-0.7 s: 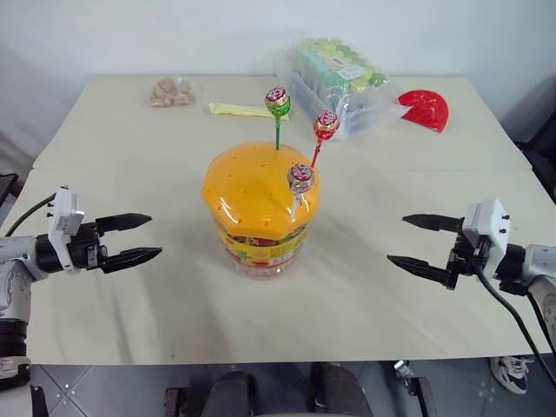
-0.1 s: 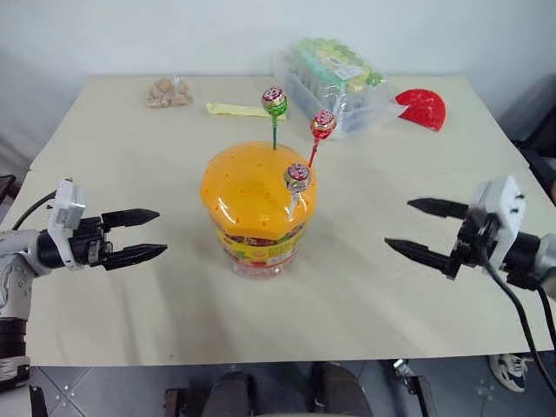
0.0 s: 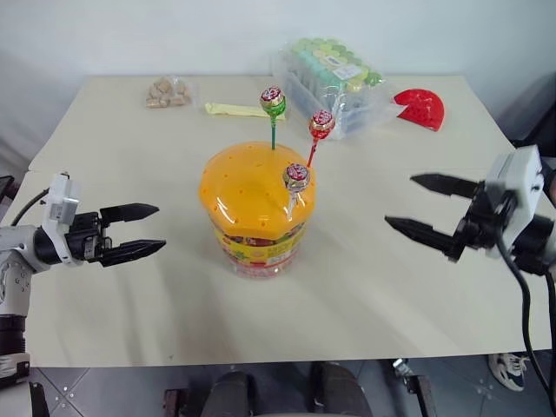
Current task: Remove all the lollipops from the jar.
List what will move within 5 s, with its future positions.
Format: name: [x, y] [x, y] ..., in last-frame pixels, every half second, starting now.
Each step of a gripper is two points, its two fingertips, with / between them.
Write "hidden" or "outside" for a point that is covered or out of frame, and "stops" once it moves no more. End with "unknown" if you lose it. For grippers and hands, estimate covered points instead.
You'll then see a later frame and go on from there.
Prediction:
red lollipop: [322, 133] [322, 133] [322, 133] [319, 127] [351, 70] [408, 180] [406, 211] [387, 211] [387, 211] hidden hidden
silver lollipop with white stick: [298, 186] [298, 186] [298, 186] [299, 184] [304, 178] [305, 177] [305, 177] [305, 177] [310, 177] [308, 178] [315, 149]
left gripper: [159, 208]/[167, 242] [149, 188]/[156, 229] [139, 168]/[144, 215] [135, 155]/[140, 205] [135, 147]/[141, 198] [126, 158]/[131, 205] [126, 153]/[130, 202] [129, 144]/[131, 196] [137, 141]/[138, 193] stops
right gripper: [409, 177]/[384, 218] [365, 158]/[349, 197] [322, 139]/[314, 177] [299, 130]/[297, 143] [329, 72]/[326, 79] [396, 181]/[393, 185] [422, 201]/[408, 212] [435, 188]/[408, 208] [360, 157]/[344, 199] [297, 174]/[295, 218] [290, 158]/[291, 187]

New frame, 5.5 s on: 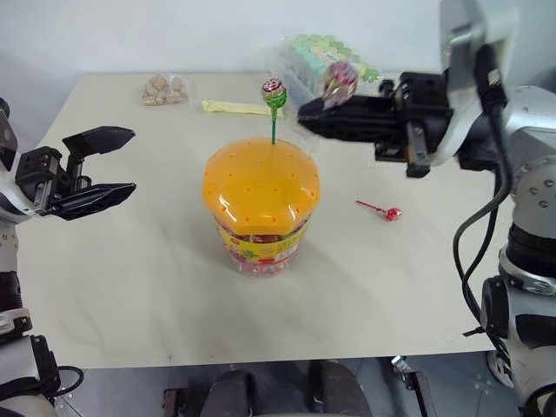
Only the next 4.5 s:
silver lollipop with white stick: [332, 100] [390, 120] [423, 186] [425, 208] [426, 206] [427, 204] [422, 202] [416, 199] [422, 200] [423, 201]
green lollipop: [272, 105] [274, 105] [271, 105] [271, 105] [275, 105] [277, 105] [267, 68] [257, 30] [429, 147] [481, 233]
left gripper: [135, 133]/[136, 185] [134, 134]/[135, 185] [133, 136]/[134, 186] [132, 136]/[133, 185] [133, 134]/[134, 183] [133, 132]/[135, 182] [134, 137]/[136, 187] [135, 142]/[136, 193] [142, 162]/[142, 207] [145, 175]/[150, 211]
right gripper: [299, 110]/[297, 120] [382, 132]/[370, 140] [450, 198]/[426, 204] [455, 204]/[424, 216] [388, 147]/[369, 174] [314, 100]/[308, 141] [276, 65]/[272, 90] [238, 30]/[236, 39] [416, 143]/[413, 147] [474, 229]/[469, 232]

